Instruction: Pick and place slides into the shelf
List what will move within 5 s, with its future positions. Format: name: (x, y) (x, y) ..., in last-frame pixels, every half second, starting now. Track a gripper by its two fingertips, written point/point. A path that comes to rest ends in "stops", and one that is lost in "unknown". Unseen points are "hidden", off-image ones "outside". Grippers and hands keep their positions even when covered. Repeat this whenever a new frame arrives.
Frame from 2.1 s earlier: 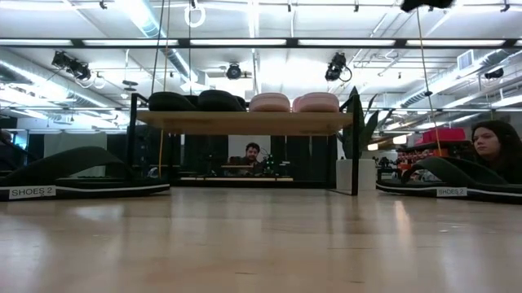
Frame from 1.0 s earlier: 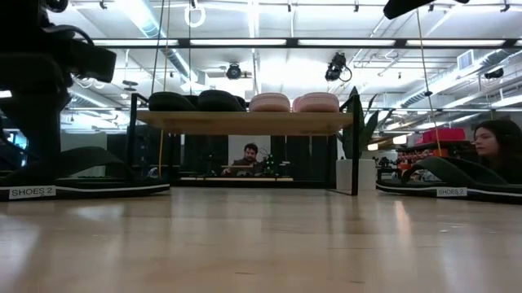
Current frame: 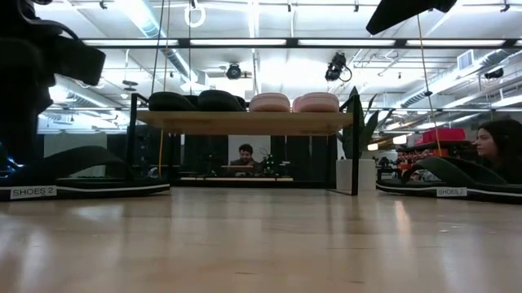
black flip-flop with white stripe: (72, 176) (72, 176) (72, 176) (83, 166) (144, 168) (175, 177) (178, 181) (179, 181) (179, 181) (189, 180) (191, 179)
robot's left gripper: (27, 163)/(22, 163) outside (45, 162)/(43, 167) (86, 164)/(86, 164) (199, 115)/(200, 115) (216, 168)/(221, 168) (215, 171)/(227, 168) (193, 141)/(200, 141) (148, 170)/(148, 170) (174, 187)/(174, 187) (173, 187)/(173, 187)

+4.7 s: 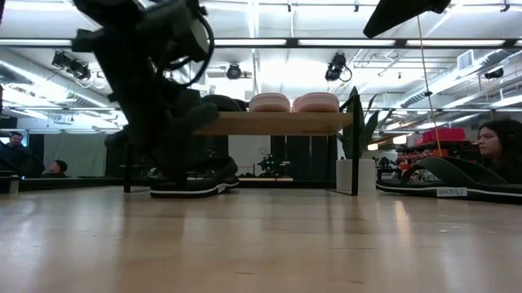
black flip-flop with white stripe: (194, 179) (189, 178) (177, 177) stops
black flip-flop with white stripe: (457, 181) (457, 181) (457, 181) (457, 181) (457, 181) (457, 181) (452, 182) (465, 173) (424, 102) (303, 162) (303, 174)
robot's left gripper: (181, 186)/(181, 186) (169, 187)/(169, 187) (149, 187)/(150, 187) (185, 137)/(186, 137) (234, 40)/(234, 40) outside outside outside outside stops
robot's right gripper: (365, 36)/(367, 37) (373, 29)/(374, 31) (397, 9)/(397, 12) (397, 11)/(397, 15) (461, 128)/(461, 128) (448, 164)/(455, 158) (435, 190)/(442, 187) (459, 180)/(460, 180) (405, 77)/(406, 77) (259, 143)/(259, 144) (265, 167)/(268, 168)

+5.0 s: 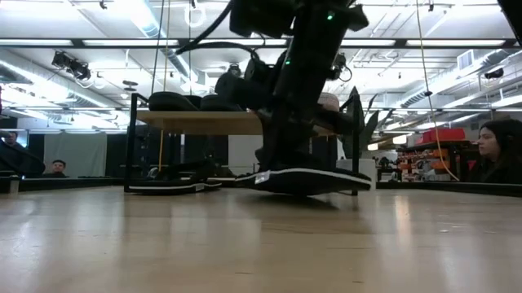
black flip-flop with white stripe: (303, 174) (299, 182) (299, 183) (296, 183) (267, 180) (262, 179) (262, 179) (257, 179) (245, 178) (237, 179) (237, 179)
robot's right gripper: (265, 167)/(268, 168) (257, 154)/(267, 156) (301, 129)/(305, 131) (319, 188)/(320, 188) (280, 182)/(280, 183) (260, 168)/(260, 168) (263, 170)/(263, 170) (290, 184)/(290, 184) (253, 186)/(253, 186) (241, 182)/(241, 182) (247, 161)/(247, 161)

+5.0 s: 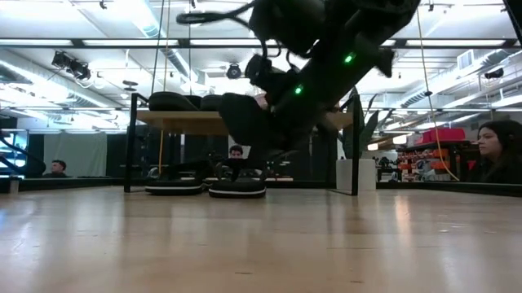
robot's left gripper: outside outside outside outside outside outside (138, 1)/outside (145, 6)/(142, 3) (147, 13)/(145, 10) (152, 27)/(151, 24) (159, 57)/(158, 53)
robot's right gripper: (247, 161)/(247, 161) outside outside outside outside outside (405, 25)/(404, 26) (418, 30)/(417, 32) (416, 37)/(415, 38) (411, 52)/(411, 53) (410, 61)/(410, 62)

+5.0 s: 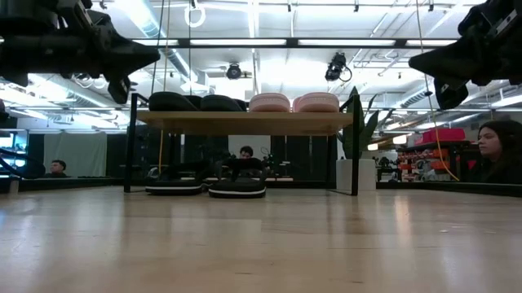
robot's left gripper: (159, 57)/(158, 53) (158, 56)/(158, 54) (157, 54)/(157, 51) (145, 55)/(144, 52) (141, 90)/(140, 88) (138, 103)/(137, 100) stops

